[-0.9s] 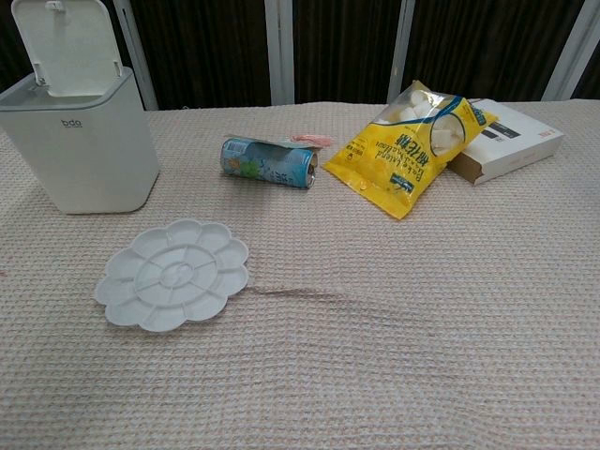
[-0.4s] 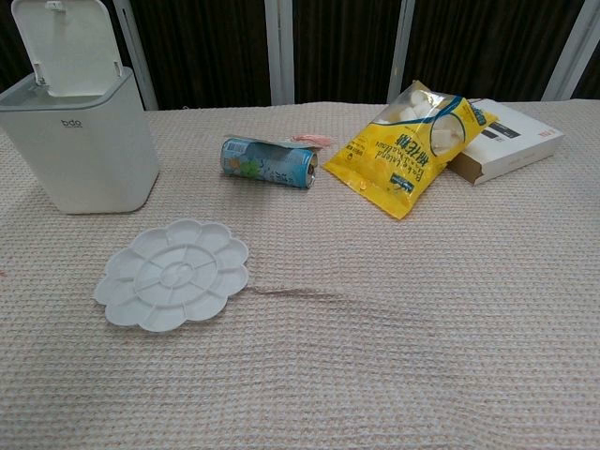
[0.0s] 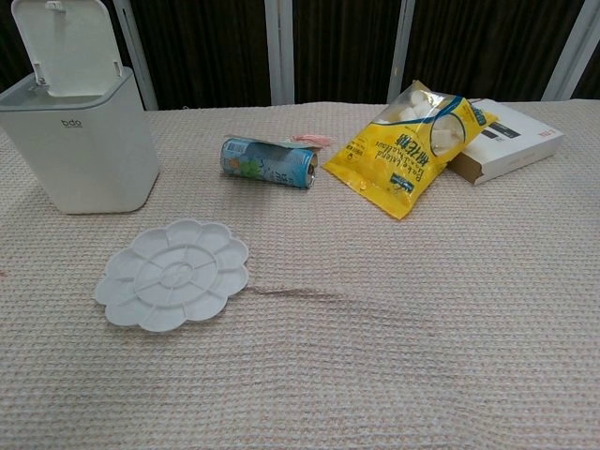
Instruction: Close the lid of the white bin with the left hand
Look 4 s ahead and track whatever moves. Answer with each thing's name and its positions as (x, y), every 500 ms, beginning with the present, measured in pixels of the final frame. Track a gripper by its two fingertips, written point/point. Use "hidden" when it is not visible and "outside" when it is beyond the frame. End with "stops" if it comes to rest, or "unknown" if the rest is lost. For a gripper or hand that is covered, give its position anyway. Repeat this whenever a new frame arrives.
white bin lid: (71, 47) (71, 47) (71, 47) (71, 47) (66, 47) (59, 54) (59, 81) (64, 86) (64, 89)
left gripper: outside outside outside (54, 13)/(51, 13) (51, 17)/(47, 17) (41, 34)/(37, 34) (49, 80)/(45, 81) (53, 95)/(50, 96) (54, 103)/(51, 104)

